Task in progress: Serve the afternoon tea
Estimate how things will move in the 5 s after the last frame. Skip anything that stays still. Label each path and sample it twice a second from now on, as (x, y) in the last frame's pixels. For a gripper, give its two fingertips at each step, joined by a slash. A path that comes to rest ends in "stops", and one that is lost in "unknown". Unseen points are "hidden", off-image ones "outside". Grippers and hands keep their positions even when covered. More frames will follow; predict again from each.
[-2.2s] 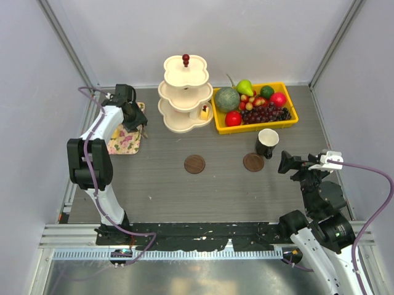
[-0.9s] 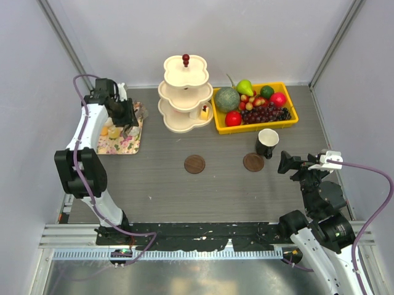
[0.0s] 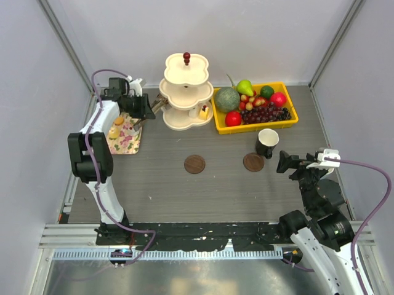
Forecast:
metal tongs: (151, 113) (151, 111) (151, 111) (155, 121) (155, 127) (155, 128) (156, 129) (156, 132) (156, 140) (175, 151) (197, 157)
robot's left gripper: (150, 117)/(155, 117) (151, 113)/(156, 114) (148, 114)/(155, 115) (145, 118)/(155, 120) (141, 123)/(152, 124) (145, 131)/(158, 132) (153, 135)/(161, 135) (158, 140)/(162, 140) (160, 151)/(160, 151) (173, 161)/(174, 162) (199, 172)/(200, 172)
robot's right gripper: (282, 151)/(306, 153) (281, 151)/(306, 153) (281, 151)/(305, 153) (280, 151)/(304, 153) (280, 151)/(304, 153) (280, 151)/(304, 153) (280, 151)/(304, 153) (280, 151)/(304, 153) (280, 151)/(304, 153) (260, 152)/(282, 150) (232, 143)/(244, 145)

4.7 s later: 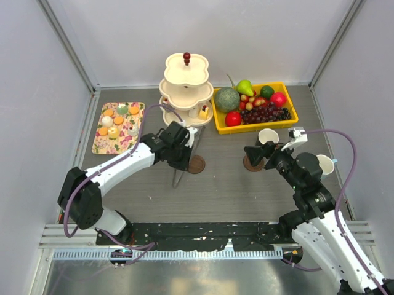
metal tongs: (188, 155) (204, 159) (213, 158) (216, 156) (218, 154) (222, 150) (224, 149) (225, 151) (225, 154) stops
robot's left gripper: (186, 168)/(187, 168) (205, 175)/(205, 175) (212, 171)/(213, 172) (213, 170)/(215, 171) (202, 161)/(218, 173) (207, 158)/(223, 171) (213, 160)/(221, 166) (217, 163)/(221, 166) (217, 167)/(221, 171) stops
robot's right gripper: (245, 147)/(262, 146) (226, 141)/(236, 145) (223, 139)/(230, 144) (225, 142)/(227, 144) (227, 141)/(229, 143) (233, 138)/(234, 141) (234, 138)/(235, 140) (235, 136)/(238, 142) (242, 132)/(244, 138) stops

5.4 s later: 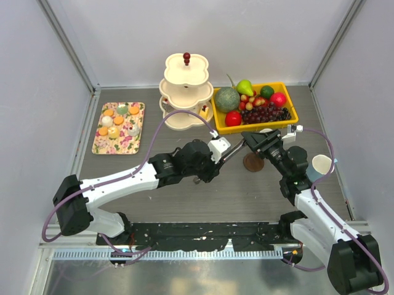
metal tongs: (224, 157) (223, 158) (222, 159) (222, 158) (222, 158) (222, 158) (219, 158) (207, 156) (178, 146) (140, 146) (127, 139)
robot's left gripper: (213, 166)/(219, 173) (216, 160)/(224, 170) (217, 161)/(224, 168) (216, 161)/(223, 169) (213, 163)/(221, 172) (215, 161)/(223, 169) (216, 164)/(220, 167) (203, 160)/(209, 164) (171, 151)/(180, 154) (133, 151)/(144, 150) (123, 144)/(134, 142)
robot's right gripper: (243, 133)/(245, 137) (242, 134)/(243, 139) (241, 134)/(242, 139) (241, 133)/(242, 139) (242, 134)/(242, 139) (241, 134)/(242, 139) (241, 134)/(242, 139) (240, 132)/(247, 140) (257, 132)/(274, 137) (284, 143)/(308, 148) (293, 150)/(318, 157)

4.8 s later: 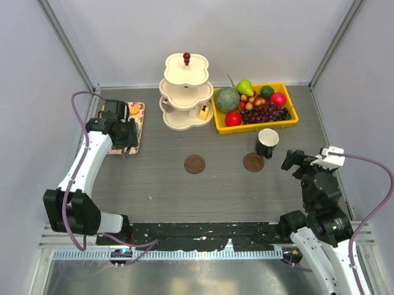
metal tongs: (128, 141) (126, 136) (126, 135) (127, 136) (126, 134) (129, 120) (142, 99) (156, 91) (164, 89) (163, 92) (162, 95)
white iced donut: hidden hidden hidden hidden hidden (136, 111) (150, 87) (160, 81) hidden hidden hidden
robot's left gripper: (124, 147)/(135, 145) (124, 144)/(134, 141) (123, 142)/(134, 139) (124, 143)/(135, 140) (125, 142)/(133, 139) (123, 129)/(130, 127) (139, 98)/(146, 96) (155, 97)/(161, 95) (165, 96)/(171, 95) (164, 96)/(174, 93) (161, 99)/(170, 97)

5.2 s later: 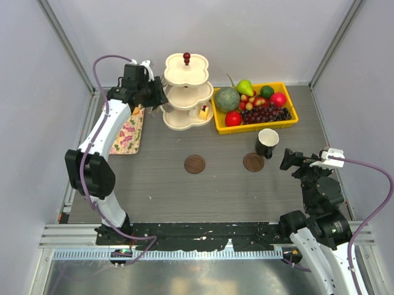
metal tongs: (161, 96) (137, 117) (122, 131) (112, 140) (111, 140) (112, 137) (121, 132) (129, 126) (143, 119) (164, 107) (171, 108)
yellow iced donut: hidden (114, 132) hidden hidden hidden hidden hidden hidden (149, 102) (171, 94) (178, 95)
robot's left gripper: (158, 102)/(167, 101) (138, 123)/(146, 121) (115, 145)/(124, 142) (110, 149)/(120, 146) (107, 151)/(120, 147) (108, 147)/(119, 142) (112, 147)/(120, 143) (114, 141)/(122, 137) (143, 119)/(151, 118) (161, 115)/(169, 115) (167, 117)/(174, 116)

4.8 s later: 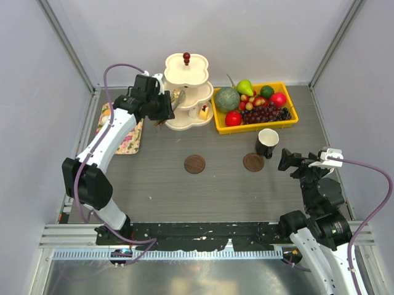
metal tongs: (170, 109) (178, 108) (189, 106) (192, 102) (191, 105) (183, 108) (163, 119) (129, 124) (119, 116) (119, 112) (119, 112)
yellow iced donut: (177, 95) (185, 94) (196, 91) (201, 89) stops
robot's left gripper: (166, 117)/(173, 116) (173, 115)/(180, 115) (186, 107)/(193, 107) (187, 105)/(197, 105) (186, 109)/(196, 108) (180, 113)/(189, 113) (161, 129)/(169, 129) (125, 133)/(133, 130) (116, 120)/(126, 116) (116, 118)/(127, 114) (119, 121)/(127, 119)

